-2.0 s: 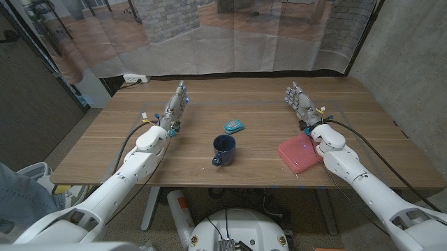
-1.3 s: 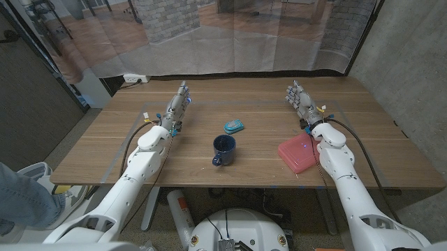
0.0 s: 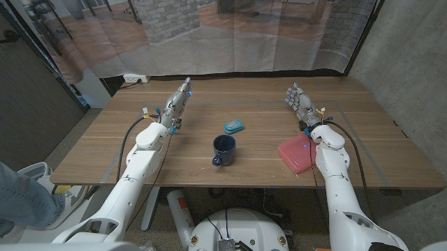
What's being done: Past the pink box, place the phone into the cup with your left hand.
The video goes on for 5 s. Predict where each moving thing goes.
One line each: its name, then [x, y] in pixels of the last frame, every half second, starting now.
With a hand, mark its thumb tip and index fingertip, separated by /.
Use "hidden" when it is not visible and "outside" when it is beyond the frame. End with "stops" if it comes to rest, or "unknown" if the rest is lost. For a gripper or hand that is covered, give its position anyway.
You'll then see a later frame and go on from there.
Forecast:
left robot hand: [189, 84]/[189, 78] [191, 81]/[190, 76] [192, 77]/[192, 73] [195, 76]/[193, 71] [198, 76]/[194, 69] [201, 77]/[195, 67] [206, 79]/[198, 68] [210, 82]/[202, 69] [216, 85]/[207, 71] [221, 89]/[212, 73] [225, 92]/[217, 74]

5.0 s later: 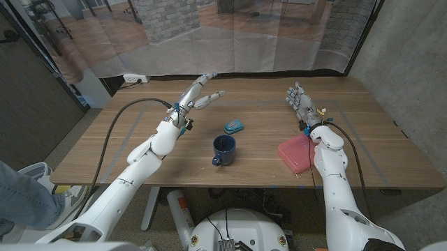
left robot hand: [225, 92]/[217, 74] [227, 95]/[220, 76] [229, 98]/[223, 78] [231, 101]/[226, 79] [233, 105]/[229, 83] [236, 108]/[232, 86] [237, 112]/[235, 89] [239, 116]/[238, 94] [240, 120]/[240, 98] [241, 123]/[241, 101] [240, 124]/[242, 103]

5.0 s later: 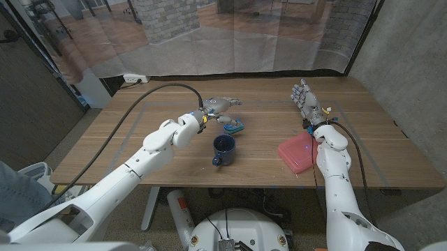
left robot hand: [240, 124]/[242, 103] [238, 126]/[242, 107] [237, 128]/[242, 111] [237, 130]/[243, 114] [238, 132]/[244, 116] [238, 132]/[242, 117] [239, 134]/[243, 119] [239, 134]/[244, 121] [238, 131]/[244, 121] [238, 128]/[244, 120] [238, 127]/[244, 119]

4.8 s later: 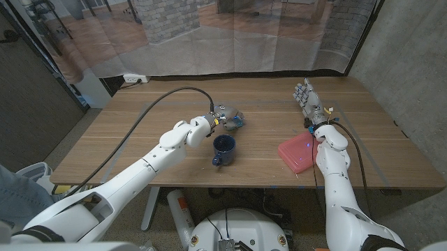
light blue toy phone: [235, 122] [233, 121] [234, 121] [235, 122] [234, 122] [232, 120] [230, 118] [230, 114] [230, 111] [230, 109] [230, 107]
left robot hand: [238, 127]/[244, 119] [237, 126]/[243, 118] [235, 126]/[242, 118] [235, 125]/[243, 119] [235, 125]/[243, 119] [233, 123]/[241, 116] [233, 121]/[240, 114] [233, 117]/[240, 111] [233, 114]/[240, 108] [233, 111]/[240, 105] [233, 109]/[240, 103]

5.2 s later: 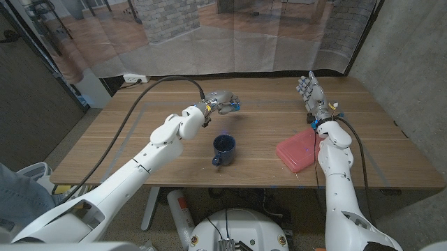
light blue toy phone: [230, 107] [228, 107] [226, 107] [224, 106] [223, 106] [221, 107] [221, 108] [222, 110] [222, 113] [223, 115] [224, 118]
left robot hand: [233, 108]/[240, 102] [231, 108]/[237, 102] [229, 108]/[235, 101] [228, 107]/[233, 100] [226, 107]/[231, 100] [223, 107]/[228, 100] [223, 108]/[229, 102] [223, 109]/[229, 103] [223, 111]/[230, 106] [224, 113]/[231, 107] [226, 116]/[233, 110]

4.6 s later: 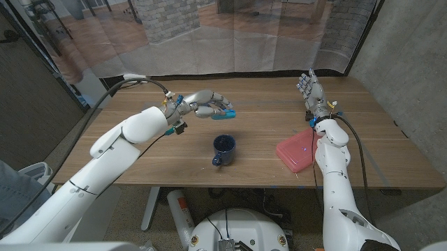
light blue toy phone: [223, 115] [224, 119] [225, 122] [224, 125] [223, 127] [222, 130] [220, 130] [218, 132] [216, 134] [215, 137] [217, 138]
left robot hand: [225, 113]/[232, 107] [226, 117]/[233, 110] [226, 121]/[233, 114] [226, 124]/[233, 117] [225, 126]/[232, 120] [225, 129]/[232, 122] [222, 128]/[230, 123] [220, 129]/[228, 124] [218, 132]/[226, 127] stops

